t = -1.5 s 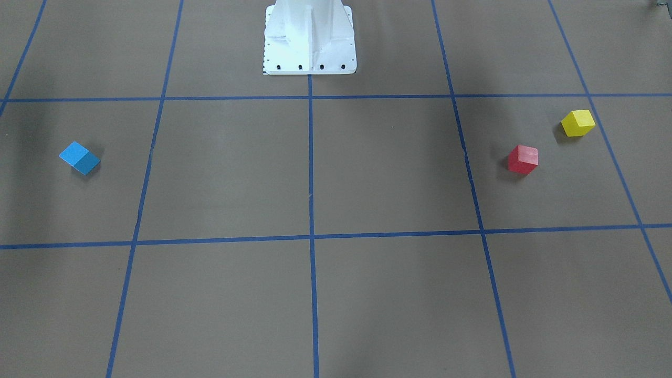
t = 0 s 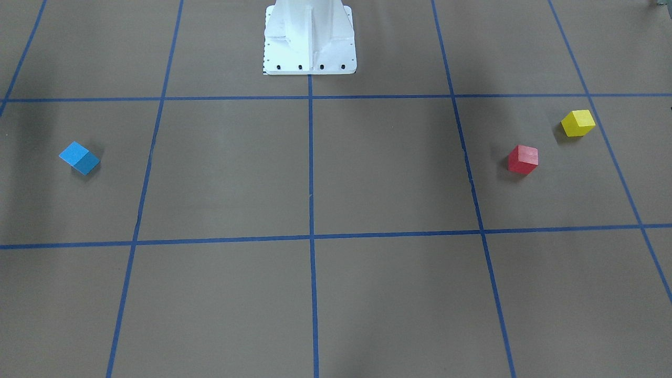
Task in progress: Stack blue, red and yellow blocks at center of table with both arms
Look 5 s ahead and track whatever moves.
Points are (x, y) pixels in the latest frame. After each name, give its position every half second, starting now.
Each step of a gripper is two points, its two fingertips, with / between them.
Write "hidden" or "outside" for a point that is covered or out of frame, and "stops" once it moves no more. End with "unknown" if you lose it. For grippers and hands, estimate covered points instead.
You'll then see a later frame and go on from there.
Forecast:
blue block: (80, 159) (80, 159) (80, 159) (80, 159) (80, 159) (80, 159) (80, 159) (80, 158) (84, 158) (122, 164) (171, 170)
robot's right gripper: outside outside (32, 157)/outside (59, 152)/(23, 150) (76, 154)/(46, 144) (86, 157)/(58, 144) (91, 162)/(63, 149) (94, 165)/(68, 153) (93, 162)/(77, 155) (116, 163)/(100, 156) (193, 175)/(174, 170)

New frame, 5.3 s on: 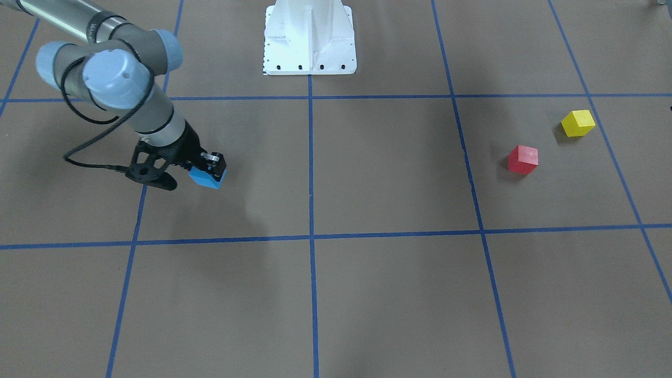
blue block: (207, 174) (283, 183) (301, 183) (308, 182) stops
robot's left gripper: outside outside outside outside outside outside outside outside outside outside/(656, 121) (631, 134)/(595, 136)
robot's right gripper: (241, 181)/(221, 177) (297, 186)/(276, 185) (311, 185)/(290, 184) (320, 186)/(299, 185) (323, 185)/(302, 184) (322, 184)/(302, 183) (322, 184)/(301, 183) (321, 184)/(301, 183) (325, 184)/(299, 183) (326, 178)/(289, 178) (258, 164)/(221, 166)

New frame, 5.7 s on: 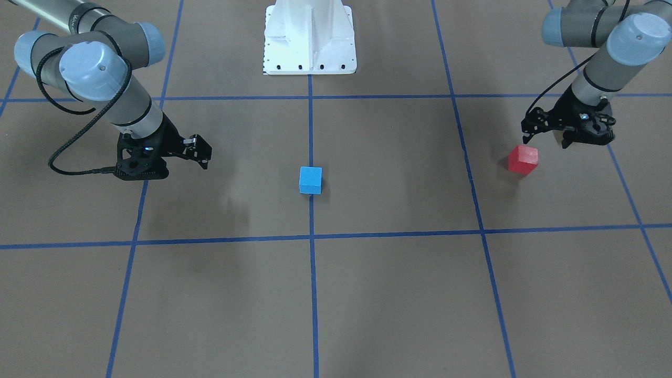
red block: (523, 160) (523, 160) (523, 160) (523, 160) (523, 160) (523, 160) (523, 159) (512, 152) (464, 151) (407, 160) (349, 168)
robot's left gripper: (562, 147)/(526, 142) (547, 153)/(512, 144) (542, 161)/(508, 150) (542, 163)/(508, 153) (541, 162)/(507, 154) (541, 163)/(508, 155) (532, 162)/(512, 157) (518, 152)/(496, 148) (457, 145)/(433, 145) (390, 163)/(366, 163) (338, 177)/(315, 177)
robot's right gripper: (209, 166)/(171, 168) (195, 168)/(157, 170) (194, 169)/(157, 171) (195, 169)/(157, 171) (194, 169)/(156, 171) (194, 169)/(156, 170) (193, 170)/(154, 172) (191, 170)/(153, 171) (156, 171)/(117, 173) (84, 169)/(42, 173) (65, 167)/(24, 172)

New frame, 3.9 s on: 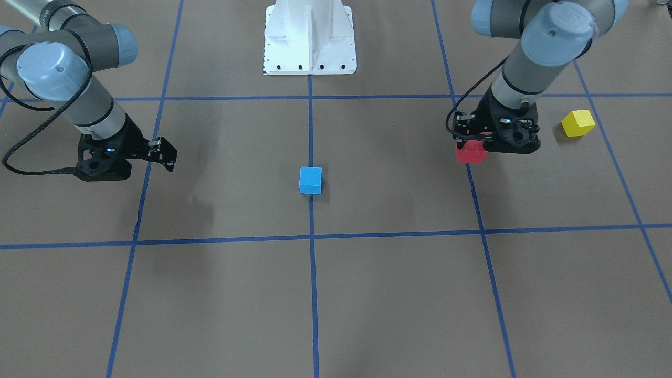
red block: (471, 150) (414, 159) (357, 167) (315, 173) (313, 173) stops
robot's left gripper: (467, 146)/(443, 145) (397, 160)/(373, 159) (344, 176)/(320, 176) (326, 178)/(303, 178) (325, 178)/(302, 176) (322, 174)/(300, 172) stops
robot's right gripper: (164, 170)/(125, 172) (91, 169)/(50, 174) (66, 167)/(25, 172) stops

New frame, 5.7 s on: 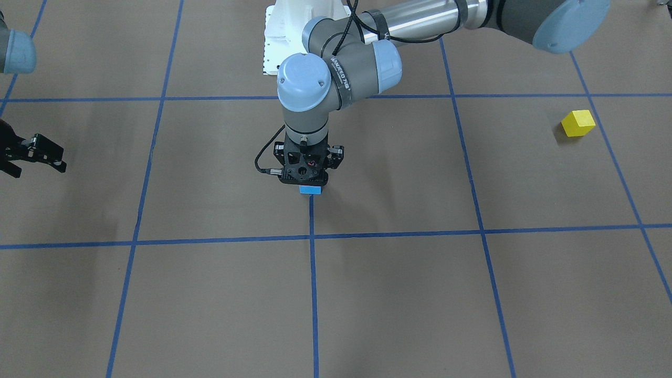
robot's left gripper: (321, 175)/(299, 173) (321, 174)/(299, 173) (324, 174)/(295, 172) (328, 171)/(290, 168) (372, 143)/(333, 140) (490, 125)/(452, 122) (579, 138)/(543, 134) (613, 139)/(579, 138) (617, 127)/(585, 130) (605, 126)/(575, 131) (598, 123)/(568, 125)

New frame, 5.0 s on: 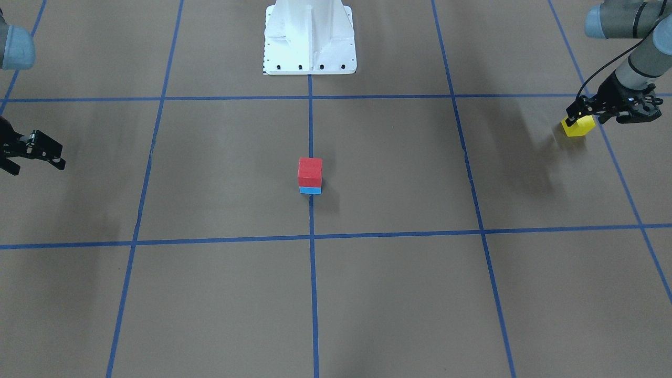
yellow block: (578, 123) (578, 123) (571, 122) (524, 132) (439, 151) (353, 169) (325, 176) hidden hidden hidden hidden
robot's left gripper: (598, 123)/(568, 125) (595, 123)/(566, 125) (580, 124)/(563, 124) (536, 134)/(517, 134) (434, 140)/(411, 139) (360, 168)/(336, 164) (336, 183)/(312, 178) (329, 174)/(305, 171) (322, 168)/(299, 166) stops

